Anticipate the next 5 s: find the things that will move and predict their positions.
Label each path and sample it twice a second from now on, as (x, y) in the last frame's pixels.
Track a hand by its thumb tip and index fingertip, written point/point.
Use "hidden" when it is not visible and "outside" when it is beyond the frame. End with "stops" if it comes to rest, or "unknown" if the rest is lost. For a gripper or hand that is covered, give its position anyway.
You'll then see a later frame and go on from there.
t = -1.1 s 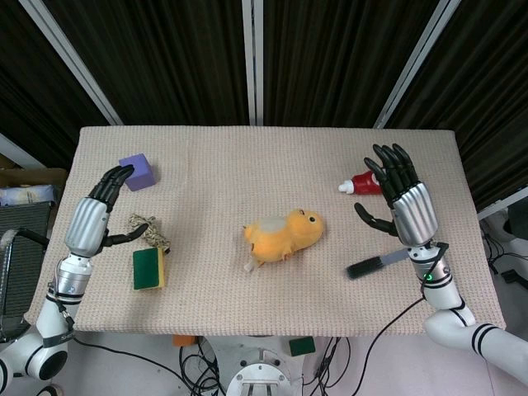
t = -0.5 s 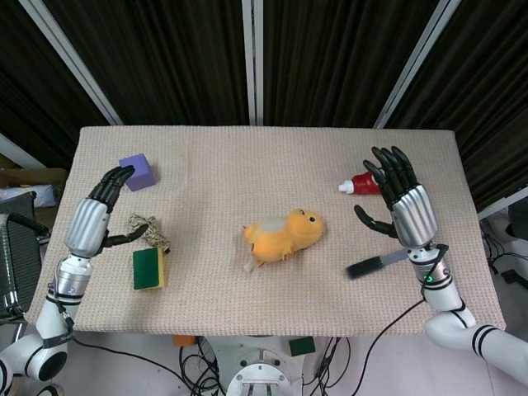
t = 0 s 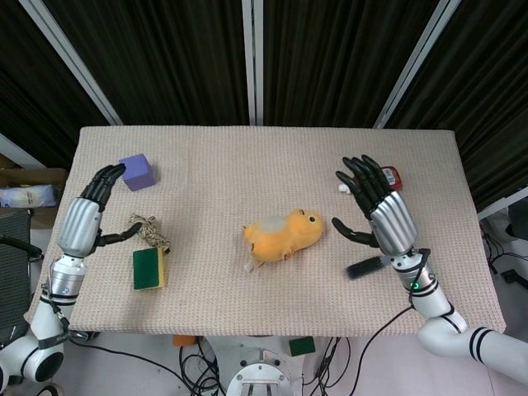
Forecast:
left robot hand: (140, 224)/(125, 167) (127, 222)/(108, 166) (109, 220)/(86, 165) (105, 219)/(81, 165) stops
right robot hand: (333, 219)/(337, 172) (293, 242)/(283, 191) (266, 260)/(254, 201) (268, 253)/(252, 208) (269, 250)/(250, 208) (269, 249)/(251, 208) (271, 246)/(249, 207) (271, 246)/(250, 208) (271, 245)/(250, 206) (271, 243)/(249, 202) (272, 241)/(251, 199)

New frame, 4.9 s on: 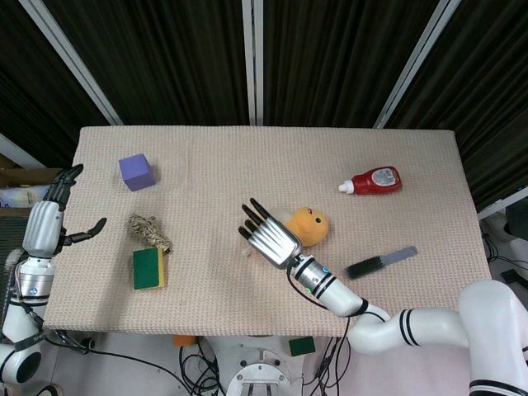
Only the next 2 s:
left robot hand: (106, 219)/(82, 167) (104, 219)/(81, 167) (104, 219)/(81, 167) (106, 218)/(82, 166) (99, 230)/(83, 178)
right robot hand: (272, 241)/(251, 199) (272, 240)/(252, 198) (272, 239)/(251, 198) (276, 238)/(255, 195) (373, 242)/(365, 195)

